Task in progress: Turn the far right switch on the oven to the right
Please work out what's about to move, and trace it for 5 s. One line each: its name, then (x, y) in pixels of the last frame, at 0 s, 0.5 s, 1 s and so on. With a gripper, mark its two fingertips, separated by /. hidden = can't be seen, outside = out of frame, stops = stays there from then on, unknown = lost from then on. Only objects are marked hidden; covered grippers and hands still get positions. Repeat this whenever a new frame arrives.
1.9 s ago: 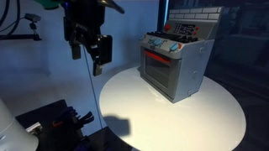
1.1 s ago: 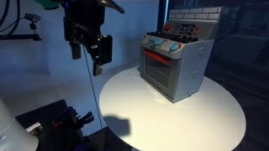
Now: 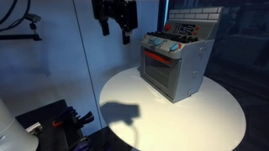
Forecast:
gripper: (125, 45)/(107, 36) (148, 35)/(130, 29) (167, 38)/(150, 32) (176, 40)/(160, 35) (177, 40)/(160, 35) (177, 40)/(161, 35) (178, 42)/(163, 37) (178, 45)/(164, 39) (179, 45)/(166, 39) (177, 46)/(170, 43) (177, 46)/(170, 43)

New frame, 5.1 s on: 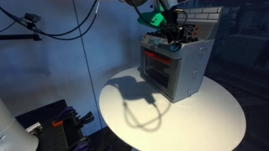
gripper: (177, 46)/(170, 43) (176, 46)/(171, 44) (175, 45)/(173, 44) (175, 45)/(173, 44) (175, 45)/(173, 44) (174, 45)/(174, 44) (174, 45)/(174, 43) (174, 45)/(174, 43) (174, 42)/(174, 36) (172, 33)/(168, 18) (165, 34)/(159, 20)

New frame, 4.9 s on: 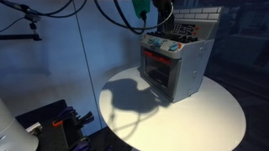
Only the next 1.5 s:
gripper: (167, 34)/(161, 19) (157, 35)/(150, 22) (149, 38)/(140, 28) (141, 38)/(131, 31)

